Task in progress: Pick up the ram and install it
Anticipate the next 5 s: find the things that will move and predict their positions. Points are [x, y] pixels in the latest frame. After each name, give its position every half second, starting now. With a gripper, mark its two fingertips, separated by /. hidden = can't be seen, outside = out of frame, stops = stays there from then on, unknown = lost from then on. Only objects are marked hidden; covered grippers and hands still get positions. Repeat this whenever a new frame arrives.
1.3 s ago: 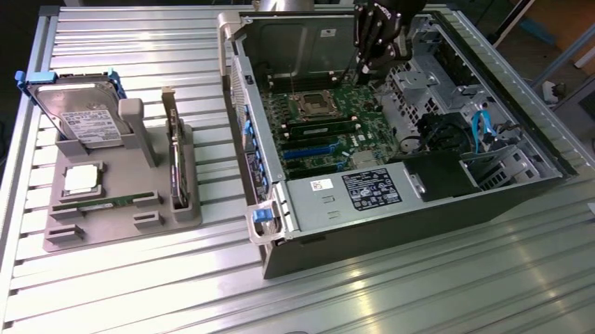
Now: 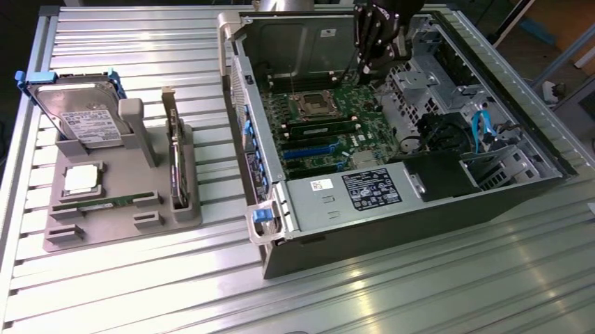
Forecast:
gripper: [363, 76]/[364, 76] [364, 76]/[364, 76] [369, 75]/[369, 75] [376, 74]/[376, 75] [379, 74]/[379, 74] [376, 78]/[377, 78] [375, 82]/[375, 82] [373, 86]/[373, 87] [372, 90]/[372, 90] [369, 96]/[369, 97] [365, 104]/[365, 104]

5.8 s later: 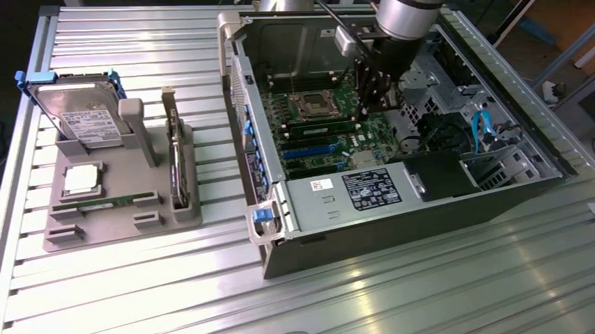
gripper: [362, 112]/[362, 112] [364, 113]/[364, 113] [362, 116]/[362, 116] [361, 116]/[361, 116] [360, 114]/[360, 114] [359, 117]/[359, 117] [358, 117]/[359, 117] [360, 115]/[360, 115] [346, 116]/[346, 117] [337, 118]/[337, 118] [331, 119]/[331, 119]

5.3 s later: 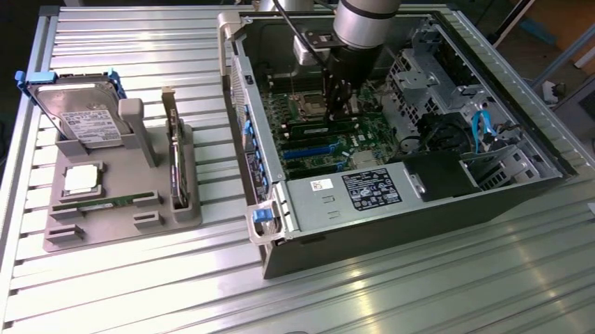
gripper: [331, 119]/[331, 119] [330, 120]/[330, 120] [330, 120]/[330, 121] [330, 121]/[330, 121] [330, 121]/[330, 121] [330, 120]/[330, 120] [332, 117]/[332, 117] [330, 117]/[330, 117] [323, 118]/[323, 118] [315, 119]/[315, 119] [307, 120]/[307, 120]

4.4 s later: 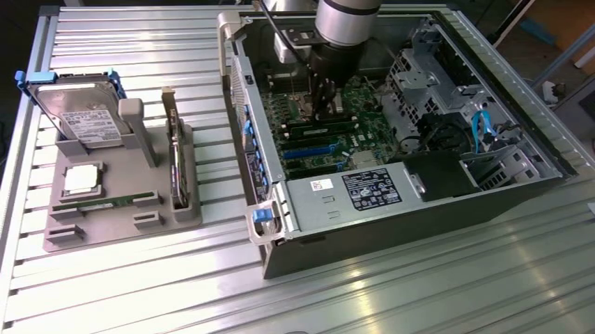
gripper: [317, 119]/[317, 119] [308, 120]/[308, 120] [302, 121]/[302, 121] [300, 121]/[300, 121] [299, 123]/[299, 123] [299, 123]/[299, 124] [299, 124]/[299, 125] [299, 125]/[299, 126] [299, 123]/[300, 123] [301, 118]/[301, 119] [302, 118]/[302, 118]

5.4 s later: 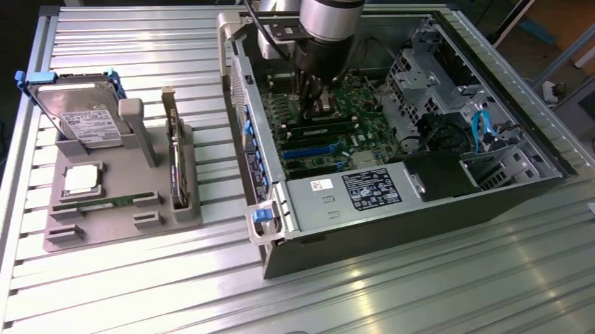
gripper: [306, 118]/[306, 118] [314, 117]/[314, 117] [321, 116]/[321, 116] [326, 115]/[326, 115] [327, 113]/[327, 113] [328, 110]/[328, 111] [329, 107]/[329, 107] [332, 99]/[332, 100] [334, 94]/[334, 94] [336, 89]/[336, 89] [338, 84]/[338, 84]

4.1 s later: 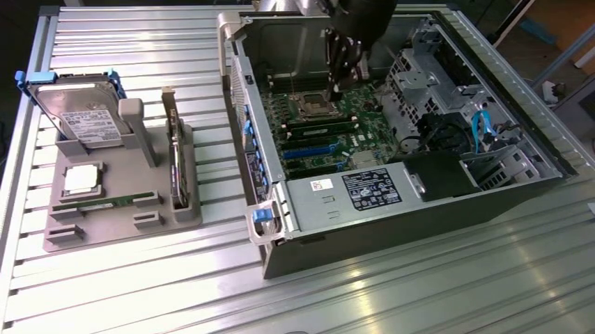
gripper: [334, 93]/[335, 93] [337, 87]/[337, 88] [338, 83]/[338, 83] [339, 81]/[339, 81] [339, 80]/[340, 80] [341, 76]/[341, 77] stops

